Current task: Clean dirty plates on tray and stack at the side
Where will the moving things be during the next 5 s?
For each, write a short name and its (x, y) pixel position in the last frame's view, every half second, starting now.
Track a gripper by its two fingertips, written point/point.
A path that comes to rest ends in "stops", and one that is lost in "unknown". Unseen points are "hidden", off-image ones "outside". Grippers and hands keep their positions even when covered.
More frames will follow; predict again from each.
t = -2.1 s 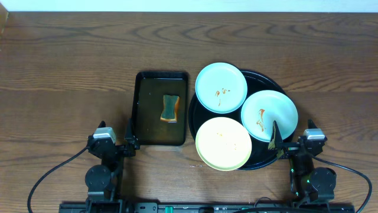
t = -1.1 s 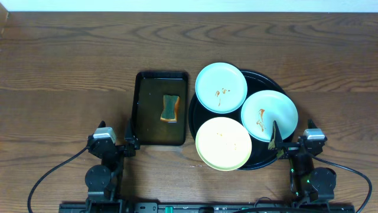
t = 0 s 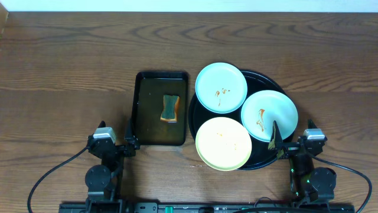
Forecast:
robot's left gripper: (103, 123)/(128, 120) (103, 123)/(128, 120) (103, 123)/(128, 120) (103, 123)/(128, 120) (106, 129)/(129, 124) (103, 121)/(127, 114) (105, 121)/(130, 115) (124, 95)/(147, 92) (155, 101)/(176, 103) (160, 106)/(179, 108) (159, 106)/(178, 107)
robot's right gripper: (275, 122)/(307, 121) (275, 122)/(307, 121) (275, 122)/(307, 121) (275, 122)/(307, 121) (275, 125)/(307, 124) (266, 122)/(295, 122) (254, 121)/(279, 124) (248, 132)/(265, 135) (248, 142)/(257, 145) (250, 146)/(253, 147) (245, 145)/(245, 145)

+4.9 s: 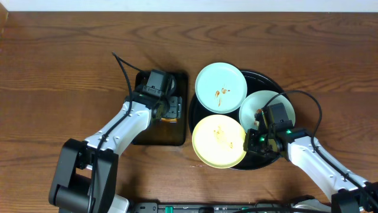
green and orange sponge: (170, 108) (170, 108) (167, 105) (166, 104) (164, 96) (155, 63) (151, 51) stops
robot's left gripper: (159, 106)/(178, 108) (162, 109)/(174, 110) (164, 105)/(165, 105) (163, 108)/(164, 108) (162, 95)/(163, 95) (152, 69)/(154, 69) (148, 58)/(149, 58) stops

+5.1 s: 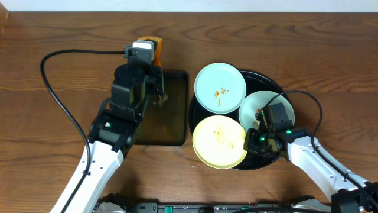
green and orange sponge: (151, 51) (157, 71) (165, 96) (185, 107) (208, 113) (232, 139) (224, 132) (227, 125) (234, 133) (229, 133) (200, 111)
robot's left gripper: (148, 58)/(149, 58) (154, 75)/(155, 75) (163, 106)/(164, 106) (166, 107)/(167, 107) (206, 114)/(207, 114) (235, 140)/(236, 141) (220, 134)/(221, 134) (220, 120)/(221, 120) (233, 135)/(235, 135) (225, 133)/(226, 133) (195, 113)/(196, 113)

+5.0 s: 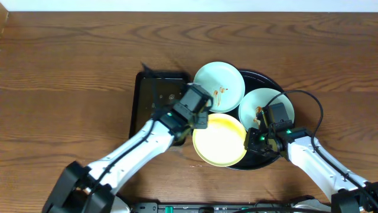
green and orange sponge: (200, 111) (161, 105) stops
yellow plate: (220, 140) (222, 140) (227, 127) (232, 114) (233, 108) (223, 98) (225, 95) (240, 88) (282, 87) (336, 94) (317, 99)
robot's left gripper: (195, 113)/(196, 113) (157, 105)/(158, 105) stops
robot's right gripper: (245, 144)/(247, 144) (245, 144)/(245, 144) (244, 132)/(244, 132) (265, 106)/(265, 106) (254, 99)/(254, 99) (242, 91)/(242, 91) (244, 89)/(244, 89) (258, 87)/(258, 87) (321, 86)/(321, 86) (361, 112)/(361, 112) (338, 109)/(345, 116)

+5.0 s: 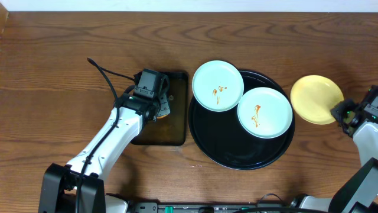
green and orange sponge: (161, 106) (161, 106) (161, 106) (162, 106) (178, 104) (227, 115) (244, 137) (228, 127) (204, 109) (176, 97) (161, 102)
light blue plate with sauce streak: (265, 112) (265, 112) (264, 113) (257, 118) (241, 130) (234, 128) (234, 128) (234, 128) (234, 128) (237, 121) (250, 104)
light blue plate with sauce spots: (218, 86) (218, 86) (217, 86) (216, 85) (214, 85) (213, 80) (213, 80) (213, 80) (213, 80) (214, 78) (219, 82)
robot's left gripper: (155, 106)/(157, 106) (156, 106)/(157, 106) (155, 106)/(157, 106) (156, 106)/(157, 106) (174, 101)/(175, 101) (227, 117)/(228, 117) (247, 140)/(248, 141) (224, 125)/(225, 125) (205, 111)/(206, 111) (169, 101)/(170, 101) (153, 103)/(154, 102)
robot's right gripper: (338, 109)/(345, 116) (284, 125)/(291, 129) (274, 136)/(280, 140) (271, 139)/(271, 140) (265, 139)/(265, 139) (259, 136)/(259, 136) (259, 136)/(259, 136) (258, 137)/(258, 137) (258, 137)/(258, 137) (261, 128)/(261, 128) (283, 101)/(283, 101)

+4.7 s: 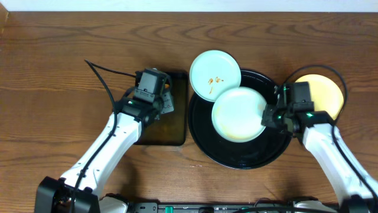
green and orange sponge: (163, 96) (159, 106) (159, 106) (159, 106) (159, 106) (159, 106) (159, 106) (159, 106) (160, 105) (161, 103) (194, 100)
light blue plate with sauce streak: (239, 114) (258, 98) (254, 94) (253, 91) (272, 91) (302, 91) (317, 98) stops
light blue plate with sauce spots: (215, 76) (222, 87) (222, 87) (222, 87) (222, 87) (222, 87) (222, 87) (222, 87) (224, 96) (226, 105) (228, 114)
robot's left gripper: (159, 100)/(161, 100) (154, 106)/(155, 105) (154, 106)/(155, 106) (154, 106)/(155, 106) (154, 106)/(155, 106) (154, 106)/(155, 106) (154, 106)/(155, 106) (154, 106)/(155, 106) (154, 106)/(155, 106) (154, 106)/(155, 106) (186, 90)/(187, 90)
robot's right gripper: (268, 114)/(268, 114) (285, 93)/(285, 93) (269, 86)/(269, 86) (274, 80)/(274, 80) (291, 84)/(291, 84) (334, 99)/(334, 99) (339, 95)/(345, 102) (268, 88)/(281, 94) (241, 97)/(249, 98) (245, 101)/(245, 101) (253, 117)/(253, 117)

